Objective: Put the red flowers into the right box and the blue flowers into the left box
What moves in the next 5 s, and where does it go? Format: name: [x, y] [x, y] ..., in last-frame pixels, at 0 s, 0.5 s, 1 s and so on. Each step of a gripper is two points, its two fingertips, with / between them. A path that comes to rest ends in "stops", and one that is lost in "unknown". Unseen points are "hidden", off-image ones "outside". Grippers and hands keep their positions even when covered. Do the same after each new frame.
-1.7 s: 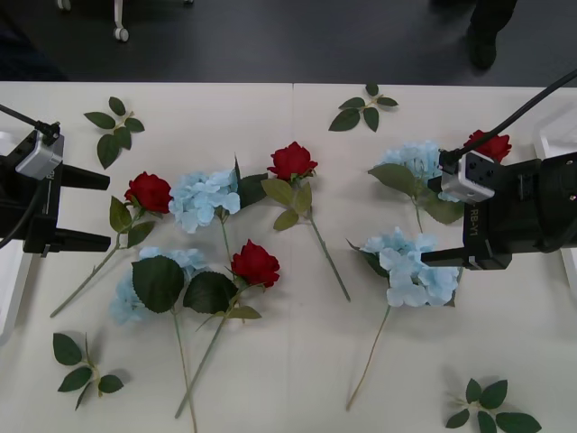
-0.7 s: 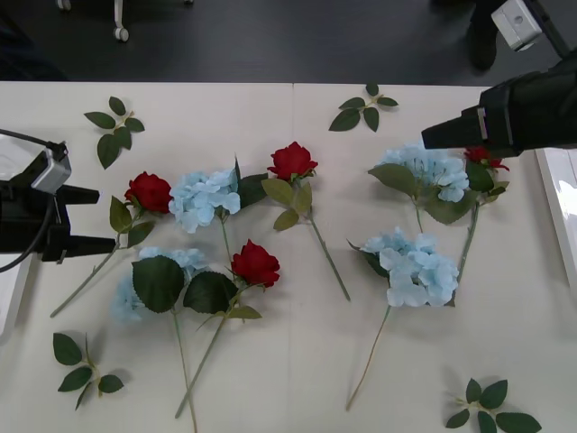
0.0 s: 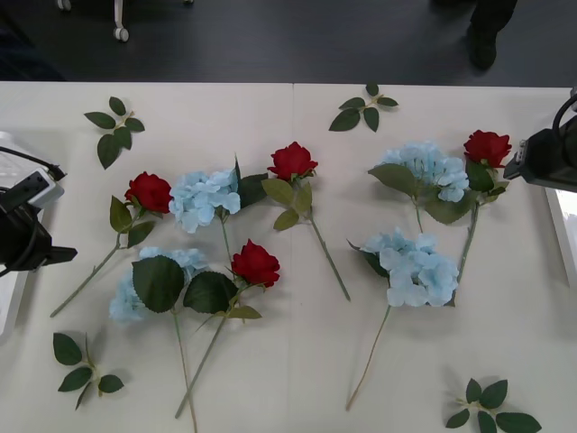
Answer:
red rose: [129, 222] [129, 222] [129, 222] [128, 216] [126, 188] [123, 160] [119, 133] [124, 88] [194, 63] [227, 63] [240, 65]
red rose: [481, 188] [481, 188] [481, 188] [481, 188] [479, 187] [477, 187] [473, 185] [484, 185] [555, 148] hidden hidden
robot's left gripper: [71, 252]/[40, 213] [113, 256]/[78, 227] [132, 250]/[100, 223] [125, 252]/[102, 231] [118, 245]/[117, 245] [135, 209]/[135, 209] [134, 182]/[134, 182] [149, 155]/[149, 154] [224, 129]/[224, 129] [267, 132]/[267, 131] [267, 132]/[267, 131]
robot's right gripper: [513, 173]/outside [498, 189]/[553, 208] [485, 215]/[537, 224] [459, 221]/[508, 230] [457, 218]/[505, 223] [461, 207]/[496, 211] [469, 206]/[470, 206] [480, 215]/[480, 215] outside outside outside

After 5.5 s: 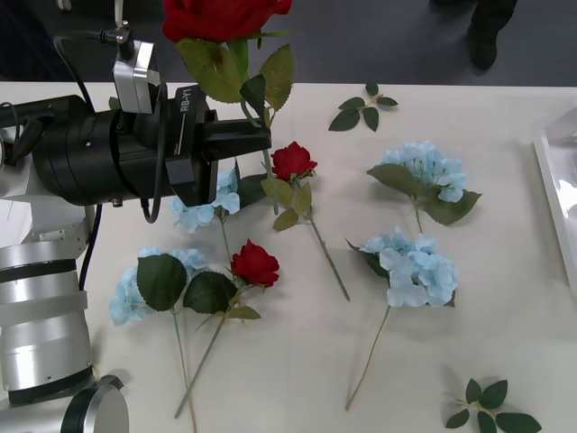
red rose: [240, 65] [240, 65] [240, 65] [240, 65] [240, 65] [240, 65] [239, 64] [238, 64] [265, 61] [317, 55] [435, 41]
robot's left gripper: [267, 132]/[267, 131] [267, 132]/[267, 131] [267, 132]/[267, 131] [267, 132]/[267, 131] [267, 132]/[267, 131] [267, 132]/[267, 131] [267, 132]/[267, 131] [267, 133]/[267, 129] [268, 166]/[266, 100] [263, 180]/[261, 115] [229, 163]/[222, 108]
robot's right gripper: outside outside outside [494, 149]/[512, 119] [367, 180]/[384, 156] [271, 185]/[290, 158] [237, 185]/[257, 162] [248, 173]/[248, 172] [252, 166]/[252, 165] [280, 182]/[281, 181] [393, 128]/[393, 127]

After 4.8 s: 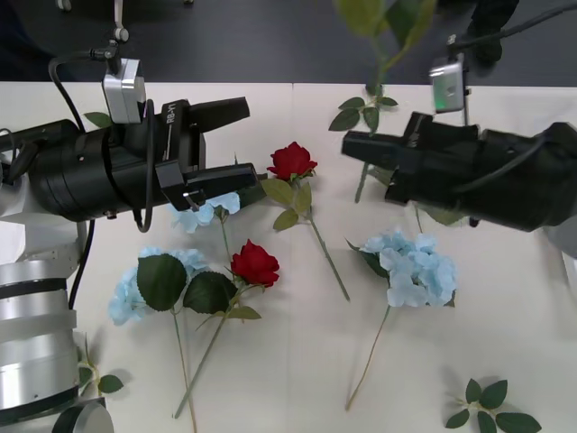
red rose: [384, 43] [511, 37] [570, 7] hidden hidden hidden hidden hidden [569, 167] [569, 167] hidden
blue hydrangea: [170, 298] [170, 298] [170, 298] [170, 298] [170, 298] [170, 298] [170, 298] [170, 298] [170, 297] [170, 293] [154, 266]
robot's left gripper: [250, 167]/[245, 108] [197, 164]/[189, 127] [185, 204]/[154, 199] [182, 262]/[135, 275] [163, 301]/[105, 311] [176, 327]/[116, 328] [181, 343]/[126, 346] [196, 348]/[143, 354] [198, 354]/[146, 359] [181, 359]/[170, 361] [174, 328]/[173, 328]
robot's right gripper: [346, 138]/[346, 138] [467, 120]/[467, 119] outside outside outside outside outside outside [570, 157]/outside [493, 186]/[525, 189] [440, 202]/[471, 207]

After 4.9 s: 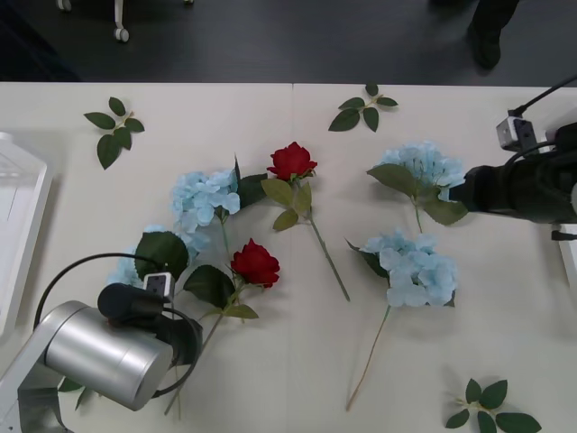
blue hydrangea: [168, 280] [97, 209] hidden hidden hidden [9, 201] [9, 201] [9, 201] [9, 201] [9, 201] hidden
blue hydrangea: [424, 187] [424, 187] [424, 187] [424, 187] [438, 174] [452, 161] [480, 123] [464, 87] [370, 80] [277, 74] [244, 70]
robot's left gripper: [178, 341]/[178, 341] [121, 279]/[121, 280] outside outside outside [6, 214]/outside [81, 238]/[24, 251] [158, 255]/[105, 260] [210, 261]/[160, 268] [234, 246]/[186, 256] [224, 245]/[179, 238]
robot's right gripper: [454, 194]/[486, 199] [417, 223]/[447, 226] [412, 222]/[442, 225] [409, 231]/[437, 233] [418, 235]/[427, 236] [429, 224]/[429, 224] [488, 185]/[489, 185] [479, 126]/[479, 125] [409, 116]/[409, 116] [285, 172]/[285, 172] [221, 178]/[221, 177]

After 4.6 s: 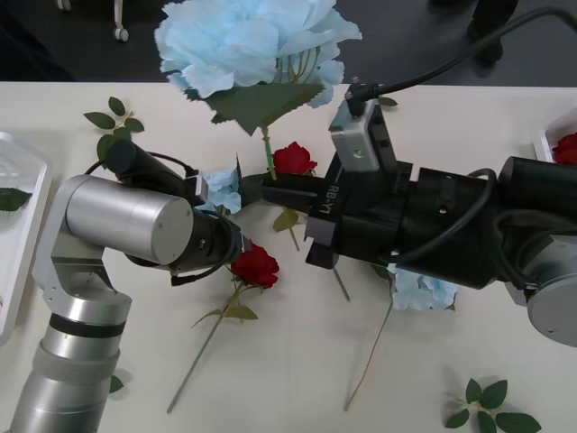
blue hydrangea: [258, 72] [240, 69] [223, 66] [219, 65] [219, 65] [219, 65] [219, 68] [210, 51] [185, 42] [78, 56] [5, 77]
robot's left gripper: [244, 247]/[197, 257] [209, 236]/[170, 225] [197, 246]/[178, 205] [213, 250]/[206, 196] [228, 254]/[222, 195] [278, 253]/[267, 197] [281, 223]/[280, 219] [280, 217]/[280, 217] [269, 208]/[269, 208] [173, 207]/[173, 207] [38, 218]/[38, 218]
robot's right gripper: [265, 181]/[265, 181] [223, 176]/[223, 175] [229, 167]/[229, 167] [229, 167]/[229, 167] [229, 167]/[229, 167] [229, 167]/[229, 167] [229, 167]/[229, 167] [227, 168]/[231, 161] [208, 200]/[247, 136] [203, 207]/[243, 144] [307, 175]/[330, 121]

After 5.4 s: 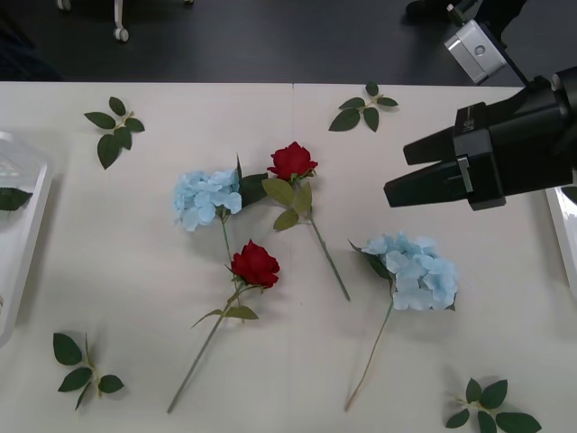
blue hydrangea: [408, 285] [408, 285] [408, 285] [408, 285] [408, 285] [408, 285] [404, 284] [404, 284] [404, 284] [404, 280] [469, 210]
blue hydrangea: [216, 208] [216, 208] [216, 208] [216, 208] [216, 208] [216, 208] [216, 208] [216, 208] [218, 208] [228, 212] [231, 211]
red rose: [237, 297] [237, 297] [237, 297] [237, 297] [237, 297] [237, 297] [237, 297] [237, 297] [237, 297] [245, 308] [243, 312]
robot's left gripper: outside outside outside outside [26, 221]/outside [110, 216]/[63, 238] [183, 214]/[134, 237] [222, 227]/[173, 244] [240, 244]/[193, 259] [252, 261]/[205, 273] [238, 268]/[232, 270]
robot's right gripper: [390, 190]/[406, 157] [413, 249]/[459, 244] [442, 313]/[502, 323] [417, 332]/[475, 356] [389, 337]/[445, 360] [371, 334]/[425, 351] [354, 333]/[404, 349] [355, 334]/[405, 351] [368, 338]/[392, 346] [383, 337]/[383, 337] [441, 274]/[441, 274]

